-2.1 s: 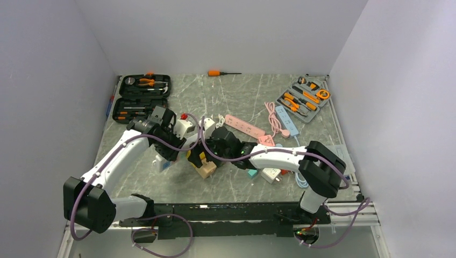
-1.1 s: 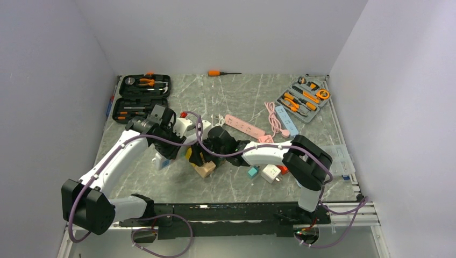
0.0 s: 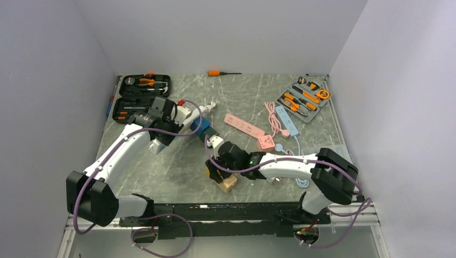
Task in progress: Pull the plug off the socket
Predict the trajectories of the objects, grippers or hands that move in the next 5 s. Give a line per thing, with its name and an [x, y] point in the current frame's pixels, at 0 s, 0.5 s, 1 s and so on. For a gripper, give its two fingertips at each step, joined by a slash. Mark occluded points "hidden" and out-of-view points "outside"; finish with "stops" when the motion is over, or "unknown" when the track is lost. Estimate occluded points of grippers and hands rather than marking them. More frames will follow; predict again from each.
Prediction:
blue cube plug: [200, 126] [198, 122] [199, 127] [198, 132] [198, 134] [202, 136] [210, 138] [216, 139] [217, 138] hidden [223, 134]
dark green cube plug: [210, 136] [208, 132] [208, 137] [207, 142] [207, 143] [212, 146] [219, 148] [225, 150] [228, 148] stops
robot's left gripper: [165, 137]/[170, 141] [164, 134]/[169, 138] [163, 140]/[168, 144] [162, 143]/[167, 147] [161, 145]/[166, 149] [162, 144]/[167, 148] [170, 146]/[174, 150] [150, 138]/[156, 142] [159, 140]/[164, 144] [170, 139]/[174, 144] [167, 137]/[179, 150]
robot's right gripper: [211, 176]/[220, 167] [204, 178]/[214, 166] [202, 148]/[216, 134] [200, 141]/[213, 129] [191, 137]/[203, 126] [194, 140]/[201, 133] [206, 143]/[215, 137] [210, 147]/[219, 140] [216, 140]/[226, 134] [222, 141]/[237, 134] [225, 138]/[243, 131]

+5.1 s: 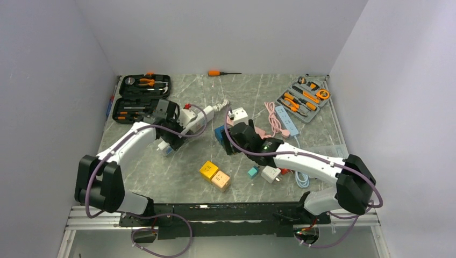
yellow cube plug: [209, 170] [209, 170] [209, 170] [207, 175] hidden hidden [216, 179] hidden hidden [216, 172] [215, 175]
beige cube plug: [221, 180] [221, 180] [218, 183] [208, 188] [202, 189] hidden hidden hidden hidden [207, 160] [206, 164]
robot's left gripper: [166, 131]/[179, 146] [155, 129]/[171, 145] [150, 145]/[166, 161] [148, 137]/[164, 153] [146, 130]/[164, 145] [143, 126]/[161, 141] [143, 129]/[161, 144] [145, 132]/[162, 147] [145, 131]/[163, 146] [153, 137]/[168, 154] [162, 140]/[170, 164]
robot's right gripper: [227, 142]/[244, 136] [241, 158]/[242, 158] [230, 176]/[230, 176] [218, 185]/[218, 185] [204, 191]/[204, 191] [192, 188]/[192, 188] [188, 184]/[200, 164] [200, 177]/[216, 163] [208, 181]/[219, 170] [215, 182]/[224, 171] [215, 187]/[223, 177]

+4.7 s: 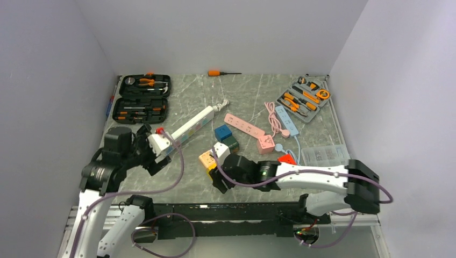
yellow cube plug: [216, 172] [212, 173] [206, 168] [201, 161] [200, 161] [202, 162] [202, 163] [203, 164] [204, 167] stops
beige cube plug: [207, 160] [202, 162] [193, 159] [188, 153] [185, 155] [187, 156] [187, 157] [187, 159] [189, 162] stops
robot's left gripper: [154, 139]/[167, 159] [173, 146]/[175, 172] [186, 149]/[186, 173] [192, 143]/[190, 166] [194, 151]/[192, 166] [196, 152]/[193, 167] stops
robot's right gripper: [214, 183]/[223, 172] [212, 186]/[220, 176] [208, 181]/[214, 171] [202, 173]/[208, 163] [202, 175]/[207, 165] [197, 174]/[203, 162] [192, 170]/[197, 161] [192, 171]/[198, 162] [194, 175]/[199, 166] stops

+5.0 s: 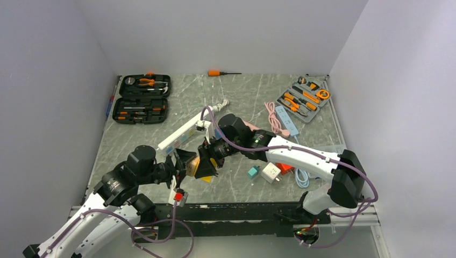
yellow cube plug: [205, 168] [212, 168] [214, 168] [233, 182] [240, 175] [242, 170] [245, 169] [251, 169] [255, 168] stops
beige cube plug: [191, 165] [197, 164] [200, 165] [184, 168] hidden [185, 164] hidden hidden hidden hidden hidden
small teal adapter: [253, 172] [253, 172] [253, 172] [253, 172] [253, 172] [254, 174] [259, 176] [263, 177] [264, 177] [264, 177] hidden
robot's left gripper: [196, 155]/[191, 168] [201, 154]/[197, 165] [204, 155]/[200, 166] [185, 162]/[178, 172] [181, 158]/[176, 170] [185, 157]/[181, 170] [185, 160]/[180, 173] [187, 162]/[183, 176] [198, 163]/[197, 177] [232, 167]/[228, 180] [239, 172]/[234, 191]
robot's right gripper: [195, 176]/[200, 167] [202, 175]/[208, 165] [207, 176]/[213, 167] [224, 188]/[231, 179] [230, 177]/[241, 170] [232, 167]/[245, 162] [242, 163]/[254, 162] [247, 162]/[265, 162] [245, 146]/[266, 147] [252, 140]/[273, 144] [255, 140]/[275, 144]

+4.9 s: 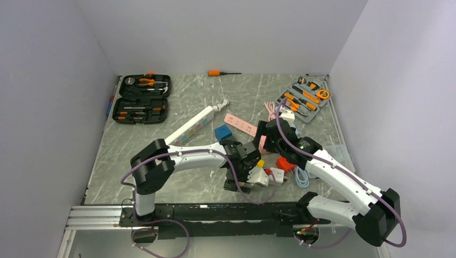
blue cube plug: [223, 133] [223, 133] [223, 134] [222, 134] [218, 137] [215, 140] [214, 146] [212, 155] [212, 158] [212, 158] hidden
dark green cube plug: [230, 145] [230, 145] [228, 146] [226, 147] [212, 148] [204, 147] [204, 147] [206, 147] hidden hidden hidden
robot's left gripper: [239, 171]/[233, 191] [221, 134]/[221, 154] [174, 127]/[182, 147] [161, 119]/[174, 136] [155, 118]/[170, 136] [155, 124]/[170, 141] stops
robot's right gripper: [255, 140]/[276, 144] [244, 119]/[264, 123] [237, 133]/[253, 134] [233, 141]/[243, 140] [203, 145]/[214, 140] [214, 127]/[223, 124] [217, 138]/[226, 135] [218, 140]/[236, 133] [204, 162]/[221, 151] [205, 165]/[221, 154] [206, 162]/[218, 155]

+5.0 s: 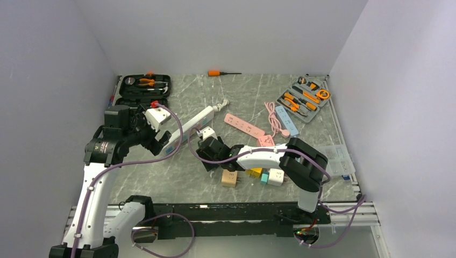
blue cube plug: hidden hidden [204, 156] [201, 156] [196, 155] [194, 155] [195, 156] [199, 158] [214, 163] [236, 176] [234, 158]
dark green cube plug: hidden hidden [189, 153] [186, 153] [180, 152] [178, 152] [180, 153] [181, 153] [183, 150] [180, 153] [182, 164]
robot's left gripper: [153, 123]/[168, 141] [164, 138]/[171, 161] [175, 149]/[175, 172] [180, 149]/[179, 171] [187, 144]/[185, 165] [190, 144]/[188, 158] [192, 147]/[190, 160] [192, 147]/[189, 160] [200, 146]/[197, 158] [187, 145]/[183, 157] [192, 163]/[187, 175]
robot's right gripper: [206, 162]/[218, 155] [209, 159]/[219, 152] [203, 161]/[212, 154] [197, 162]/[203, 155] [190, 160]/[195, 151] [191, 161]/[196, 153] [188, 169]/[194, 159] [190, 168]/[194, 159] [199, 169]/[205, 159] [229, 185]/[238, 178] [227, 159]/[239, 155]

